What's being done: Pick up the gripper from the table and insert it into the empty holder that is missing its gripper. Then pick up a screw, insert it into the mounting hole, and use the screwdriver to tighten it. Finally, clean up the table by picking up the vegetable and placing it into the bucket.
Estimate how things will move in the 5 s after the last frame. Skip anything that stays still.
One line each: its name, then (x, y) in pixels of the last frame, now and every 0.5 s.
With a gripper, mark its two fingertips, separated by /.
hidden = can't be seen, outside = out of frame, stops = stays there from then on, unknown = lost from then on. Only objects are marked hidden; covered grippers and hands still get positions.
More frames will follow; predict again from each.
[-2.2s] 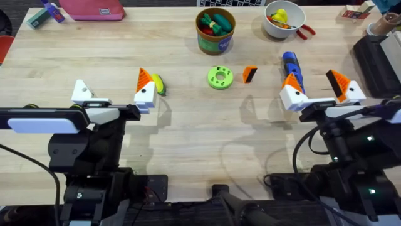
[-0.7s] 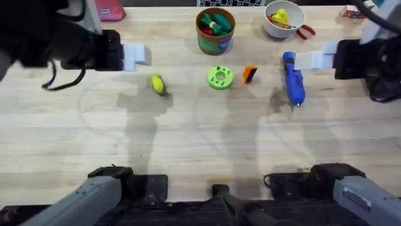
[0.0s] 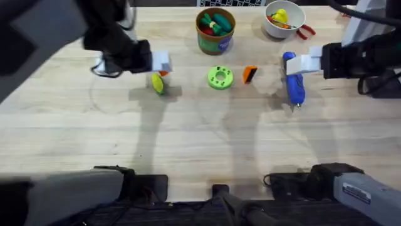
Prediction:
yellow and green toy corn: (159, 85) (157, 86) (151, 88) stops
left gripper: (113, 72)/(164, 75) (129, 84)/(166, 83) (144, 85)/(158, 87) (141, 73)/(155, 78) (120, 51)/(153, 52) (99, 46)/(160, 45) (113, 27)/(168, 33) (116, 9)/(173, 17) (107, 2)/(178, 19) (110, 20)/(185, 54) (116, 54)/(187, 78)

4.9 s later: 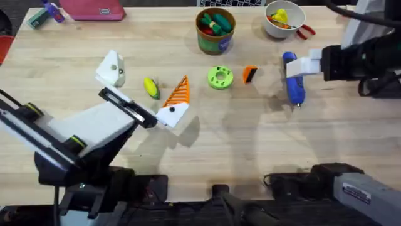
left gripper: (113, 51)/(186, 75) (127, 67)/(189, 89) (141, 77)/(194, 101) (154, 81)/(203, 115) stops
right gripper: (284, 71)/(294, 70) (284, 71)/(294, 70) (284, 71)/(294, 70) (284, 71)/(294, 70) (284, 71)/(294, 70) (284, 71)/(294, 70) (282, 72)/(297, 71) (268, 75)/(301, 70) (241, 65)/(273, 62) (235, 73)/(264, 68) (240, 78)/(260, 74)

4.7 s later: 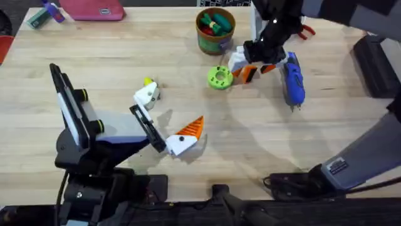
orange gripper finger piece: (249, 74) (249, 74) (250, 74) (231, 72) (213, 71) (194, 69) (185, 88) (176, 96) (171, 97) (168, 98) (167, 99)
right gripper: (236, 77)/(261, 73) (242, 78)/(259, 75) (250, 77)/(254, 75) (233, 73)/(237, 74) (216, 70)/(219, 72) (199, 67)/(201, 70) (192, 86)/(195, 89) (184, 93)/(187, 97) (179, 94)/(182, 98) (175, 94)/(179, 99) (174, 94)/(178, 100)

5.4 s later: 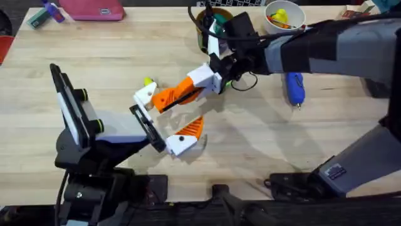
left gripper: (155, 82)/(203, 116) (164, 83)/(203, 115) (173, 85)/(202, 114) (178, 85)/(202, 114) stops
right gripper: (173, 94)/(178, 100) (167, 92)/(173, 99) (162, 90)/(169, 98) (159, 89)/(166, 97) (159, 89)/(166, 97) (158, 88)/(166, 97) (157, 88)/(168, 97) (159, 84)/(173, 95) (175, 69)/(190, 83) (191, 65)/(210, 74) (208, 67)/(233, 67)

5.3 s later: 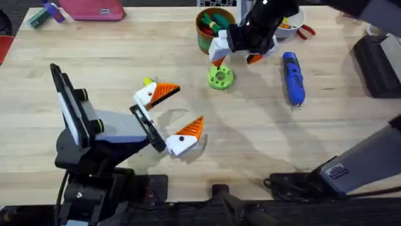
small black screw: (219, 68) (219, 68) (219, 68) (219, 68) (219, 69) (219, 68) (218, 60) (211, 47) (193, 45) hidden hidden
right gripper: (217, 68)/(247, 63) (216, 69)/(240, 65) (214, 70)/(233, 66) (212, 71)/(226, 68) (213, 72)/(224, 69) (217, 69)/(220, 68) (217, 60)/(220, 60) (210, 46)/(213, 45) (183, 51)/(186, 50) (161, 73)/(164, 71) (149, 88)/(152, 86)

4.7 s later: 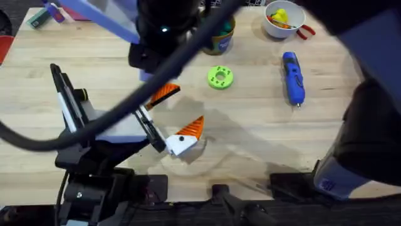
right gripper: (152, 82)/(155, 80) (149, 90)/(152, 89) (149, 94)/(151, 92) (148, 94)/(150, 92) (148, 94)/(150, 92) (148, 94)/(150, 92) (148, 94)/(150, 92) (148, 94)/(151, 92) (148, 95)/(151, 93) (147, 99)/(152, 89) (142, 105)/(154, 79)

